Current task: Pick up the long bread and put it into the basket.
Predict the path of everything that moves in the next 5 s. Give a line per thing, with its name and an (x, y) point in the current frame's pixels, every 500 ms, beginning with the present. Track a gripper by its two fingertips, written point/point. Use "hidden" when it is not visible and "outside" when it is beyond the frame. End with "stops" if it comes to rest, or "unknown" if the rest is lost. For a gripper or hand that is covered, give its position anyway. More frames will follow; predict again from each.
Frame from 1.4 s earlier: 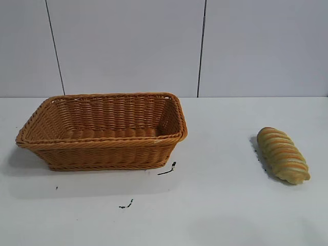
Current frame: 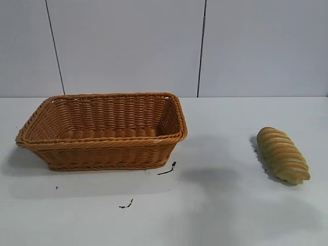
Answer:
long striped bread: (282, 155) (282, 155) (282, 155) (282, 155) (282, 155) (281, 156) (284, 93) (231, 42) (147, 61) (112, 99) (107, 117)
black robot gripper: outside outside (266, 136)/(312, 132) (258, 149)/(303, 146) (255, 156)/(299, 152) (266, 156)/(289, 153) (272, 94)/(291, 89) (220, 46)/(236, 39) (139, 67)/(150, 60) (107, 105)/(115, 99) (105, 120)/(113, 112)

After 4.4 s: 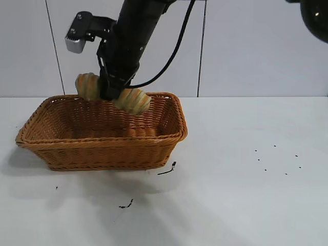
long striped bread: (113, 94) (109, 112) (101, 130) (98, 136) stops
black robot gripper: (108, 100)/(115, 94) (107, 118)/(113, 110) (99, 124)/(111, 116) (106, 91)/(134, 82) (163, 59)/(200, 54) (233, 57)/(270, 54) (258, 46)/(298, 44) outside outside outside outside

